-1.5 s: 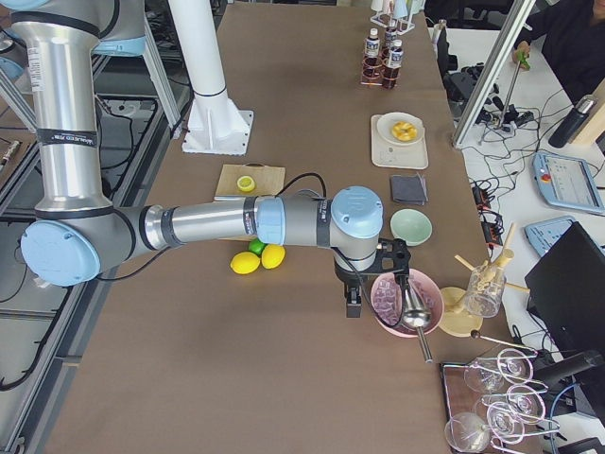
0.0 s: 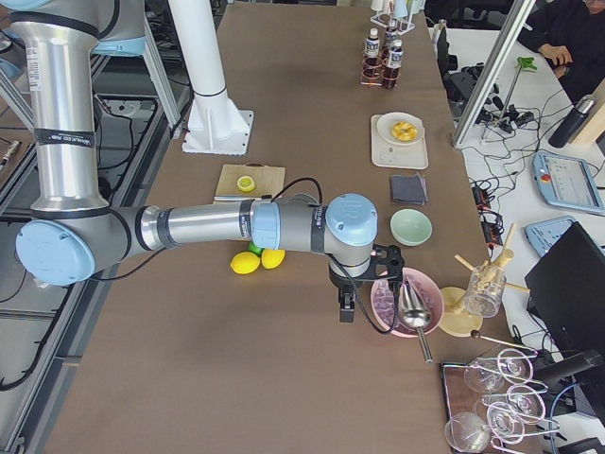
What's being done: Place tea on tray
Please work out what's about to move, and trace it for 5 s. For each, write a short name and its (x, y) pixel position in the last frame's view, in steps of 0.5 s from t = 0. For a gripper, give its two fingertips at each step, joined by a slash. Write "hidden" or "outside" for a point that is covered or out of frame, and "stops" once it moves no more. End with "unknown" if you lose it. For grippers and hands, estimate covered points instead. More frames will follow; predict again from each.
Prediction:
robot's left gripper: outside outside outside/(358, 1) outside/(358, 2) (362, 2)/(360, 9) (369, 9)/(367, 17) (373, 17)/(370, 26) (376, 21)/(373, 30) (378, 22)/(375, 31) stops
robot's right gripper: (346, 279)/(346, 315) (343, 281)/(342, 317) (343, 280)/(342, 316) (343, 280)/(342, 316) (341, 279)/(341, 315) (338, 277)/(338, 313) (335, 279)/(334, 315) stops

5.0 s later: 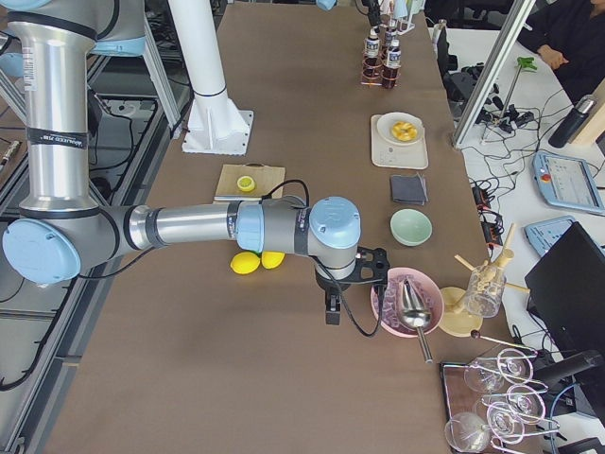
tea bottle with white cap: (371, 54) (371, 54) (371, 54) (371, 54) (372, 49) (374, 43) (373, 37) (367, 29) (358, 27) (343, 58) (327, 90)
robot's left gripper: (379, 26)/(377, 34) (378, 27)/(375, 35) (376, 28)/(374, 35) (375, 30)/(374, 35) (376, 32)/(375, 35) (379, 30)/(378, 34) (383, 10)/(382, 14) outside outside/(365, 1) (350, 31)/(350, 35) (333, 63)/(333, 67)

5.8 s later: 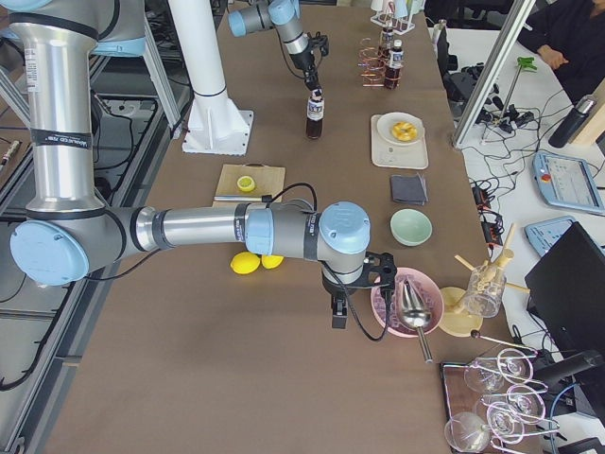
robot's left gripper: (320, 91)/(319, 96) (319, 97)/(319, 101) (318, 92)/(317, 103) (321, 84)/(320, 98) (338, 67)/(336, 79) (351, 52)/(351, 61) (358, 38)/(358, 47) (356, 11)/(355, 21) (354, 0)/(354, 9) outside outside
robot's right gripper: (340, 285)/(339, 320) (340, 284)/(339, 320) (340, 284)/(339, 320) (340, 284)/(339, 320) (342, 282)/(341, 318) (358, 267)/(356, 302) (375, 232)/(373, 263) (380, 187)/(377, 215) (376, 137)/(371, 160) (358, 103)/(352, 123) (344, 92)/(337, 110)

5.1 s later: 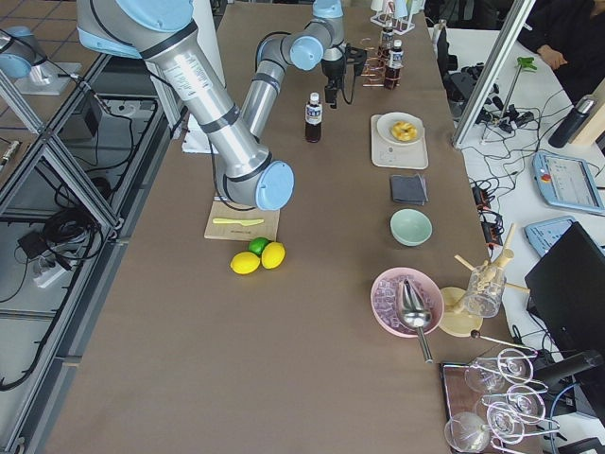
tea bottle with white cap: (314, 119) (314, 119) (314, 119) (314, 119) (314, 119) (314, 119) (316, 117) (318, 115) (332, 116) (361, 122) (391, 129)
robot's right gripper: (340, 90)/(333, 108) (326, 79)/(320, 95) (319, 83)/(314, 97) (316, 89)/(311, 102) (315, 92)/(311, 104) (315, 96)/(312, 105) (316, 98)/(314, 106) (321, 97)/(320, 102) (333, 91)/(331, 97) (367, 95)/(365, 101) (405, 102)/(404, 107)

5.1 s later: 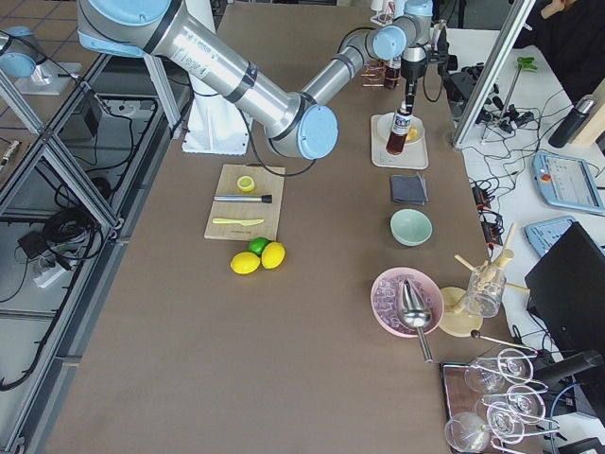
robot's right gripper: (409, 107)/(408, 112) (412, 114)/(411, 119) (412, 116)/(411, 122) (411, 113)/(410, 124) (410, 95)/(408, 111) (390, 95)/(388, 111) (367, 137)/(364, 153) (343, 196)/(345, 215) (335, 254)/(341, 284) (337, 291)/(342, 326) (337, 297)/(342, 333)

